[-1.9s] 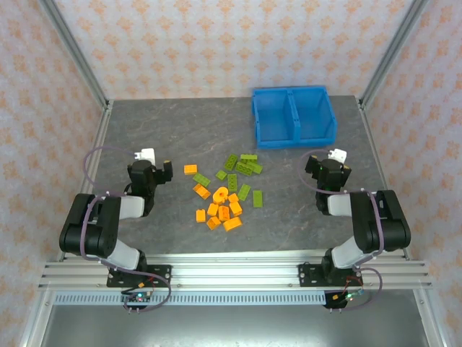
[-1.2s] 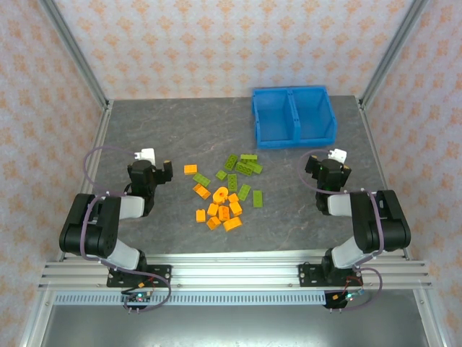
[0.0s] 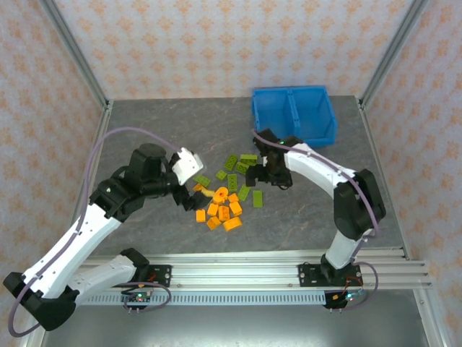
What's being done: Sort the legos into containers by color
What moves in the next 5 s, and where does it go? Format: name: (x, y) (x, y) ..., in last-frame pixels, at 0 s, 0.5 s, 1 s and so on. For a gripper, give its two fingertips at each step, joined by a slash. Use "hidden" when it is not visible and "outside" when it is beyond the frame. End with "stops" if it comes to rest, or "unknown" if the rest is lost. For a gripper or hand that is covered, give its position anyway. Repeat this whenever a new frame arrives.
long green lego brick: (258, 199) (260, 198) hidden hidden hidden hidden (306, 121) stops
long green lego brick: (244, 192) (244, 192) (244, 192) (244, 192) (244, 192) (244, 192) (244, 192) (244, 192) (244, 192) (248, 194) (254, 185)
robot's left gripper: (198, 165)/(213, 191) (201, 192)/(208, 220) (204, 190)/(210, 220) (214, 150)/(225, 182) (219, 138)/(233, 166) (217, 143)/(232, 170) (217, 147)/(230, 175) (217, 159)/(224, 189) (217, 165)/(220, 196) stops
robot's right gripper: (253, 185)/(278, 185) (251, 200)/(268, 200) (259, 189)/(266, 190) (306, 122)/(312, 126) (310, 103)/(317, 107) (308, 115)/(317, 120) (308, 126)/(320, 132) (253, 159)/(269, 165) (241, 184)/(257, 189) (244, 190)/(255, 193) (253, 184)/(259, 186)

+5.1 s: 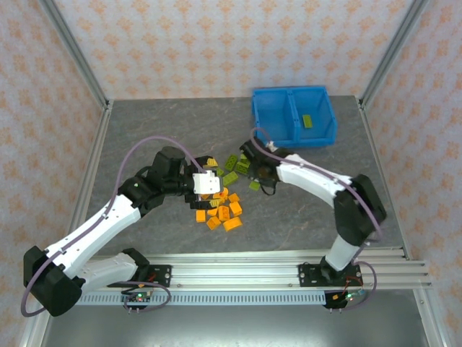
long green lego brick: (256, 182) (310, 140) (311, 131) (312, 135) stops
robot's left gripper: (217, 167)/(219, 198) (219, 169)/(221, 200) (221, 172)/(222, 202) (220, 168)/(224, 198) (226, 144)/(246, 164) (210, 182)/(232, 189) (216, 192)/(228, 197) (221, 192)/(230, 195) (241, 152)/(252, 155) (269, 109)/(280, 111) (270, 120)/(284, 124)
robot's right gripper: (257, 175)/(263, 177) (317, 133)/(320, 138) (318, 121)/(322, 128) (316, 122)/(325, 133) (305, 153)/(319, 164) (268, 190)/(288, 197) (259, 178)/(280, 185) (267, 182)/(287, 190) (278, 185)/(297, 195) (287, 174)/(306, 188) (290, 173)/(308, 187)

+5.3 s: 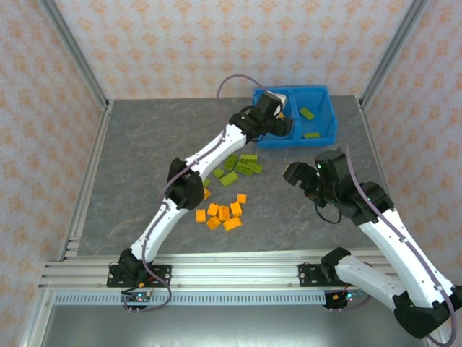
orange lego brick: (235, 209) (235, 209) (236, 209) (238, 210) hidden hidden hidden (275, 124) stops
orange lego brick: hidden hidden hidden (191, 169) (191, 169) (191, 169) (191, 169) (191, 169) (191, 170) (197, 162) hidden
robot's left gripper: (272, 119)/(287, 123) (222, 117)/(242, 129) (199, 186)/(208, 216) (194, 205)/(195, 237) (202, 184)/(209, 217) (197, 175)/(211, 205) (185, 166)/(209, 182) (172, 163)/(197, 160) (179, 170)/(197, 167) (191, 166)/(201, 164) (255, 108)/(266, 109)
robot's right gripper: (289, 174)/(307, 188) (260, 190)/(281, 197) (230, 207)/(249, 208) (235, 209)/(243, 209) (263, 137)/(270, 140) (267, 118)/(273, 122) (268, 120)/(279, 126) (252, 150)/(274, 157) (246, 171)/(271, 176) (249, 170)/(273, 176) (271, 158)/(296, 168)

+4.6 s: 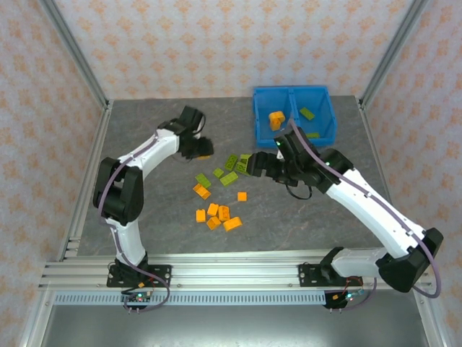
orange lego brick: (203, 154) hidden (273, 133) (271, 132) (269, 132) (267, 132) (267, 132) (267, 132) (267, 132) hidden (267, 132)
small orange lego brick: (242, 197) (242, 197) (242, 197) (242, 197) (242, 197) (242, 197) hidden hidden (277, 134) hidden (277, 136)
robot's left gripper: (198, 155)/(209, 153) (259, 110)/(270, 112) (268, 119)/(282, 125) (254, 108)/(273, 114) (188, 153)/(208, 180) (193, 196)/(198, 228) (201, 193)/(206, 225) (213, 185)/(219, 217) (209, 183)/(219, 213) (215, 183)/(225, 211) (217, 187)/(226, 217)
robot's right gripper: (251, 167)/(276, 174) (275, 158)/(299, 169) (283, 161)/(307, 173) (279, 172)/(304, 181) (245, 194)/(269, 197) (234, 199)/(250, 200) (240, 195)/(248, 195) (275, 128)/(282, 131) (270, 123)/(282, 128) (252, 144)/(268, 146) (226, 177)/(246, 180)

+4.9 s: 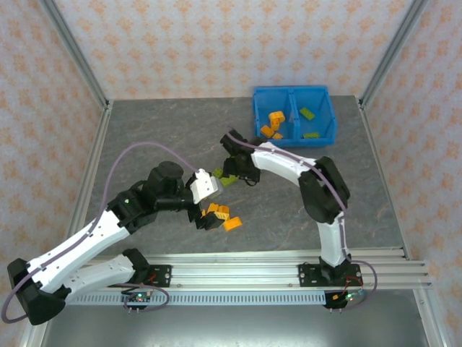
long green lego brick: (229, 179) (231, 181) (236, 180) (258, 168) (291, 138) (307, 123) (302, 127) stops
long green lego brick: hidden hidden (203, 180) (203, 180) (203, 180) (203, 180) hidden (203, 180) (204, 179) (209, 168) (212, 161)
robot's left gripper: (219, 185)/(228, 214) (210, 200)/(216, 230) (210, 199)/(217, 229) (213, 195)/(220, 225) (213, 190)/(223, 218) (201, 181)/(218, 204) (189, 167)/(215, 172) (198, 175)/(214, 175) (194, 181)/(210, 179) (199, 179)/(206, 178) (235, 132)/(242, 131)
robot's right gripper: (230, 174)/(250, 177) (223, 176)/(240, 180) (232, 180)/(241, 182) (261, 154)/(268, 158) (313, 122)/(318, 127) (310, 115)/(318, 124) (308, 143)/(319, 155) (277, 174)/(290, 184) (276, 173)/(290, 183) (277, 173)/(292, 184) (287, 169)/(302, 181)

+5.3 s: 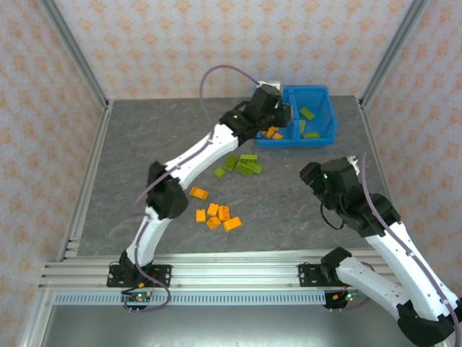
long green lego brick: (306, 114) (308, 114) hidden hidden (313, 123) (313, 123) (313, 123) (313, 123) (313, 123) hidden hidden
long green lego brick: hidden (301, 115) (311, 109) hidden (299, 111) (299, 111) (299, 111) (299, 111) hidden (299, 111) (299, 111)
small green lego brick: (219, 172) hidden hidden hidden (219, 172) (219, 172) hidden hidden hidden hidden (306, 126)
robot's left gripper: (279, 110)/(285, 110) (295, 117)/(301, 117) (295, 106)/(316, 110) (288, 103)/(312, 110) (194, 117)/(223, 132) (167, 187)/(182, 217) (172, 200)/(182, 231) (177, 195)/(188, 226) (197, 177)/(210, 209) (200, 177)/(213, 209) (201, 177)/(215, 209)
robot's right gripper: (307, 170)/(322, 185) (317, 183)/(332, 199) (321, 189)/(336, 204) (319, 189)/(334, 204) (267, 179)/(287, 184) (215, 168)/(235, 172) (216, 172)/(228, 177) (224, 174)/(231, 176) (271, 132)/(277, 136) (311, 118)/(317, 124) (307, 120)/(315, 129)

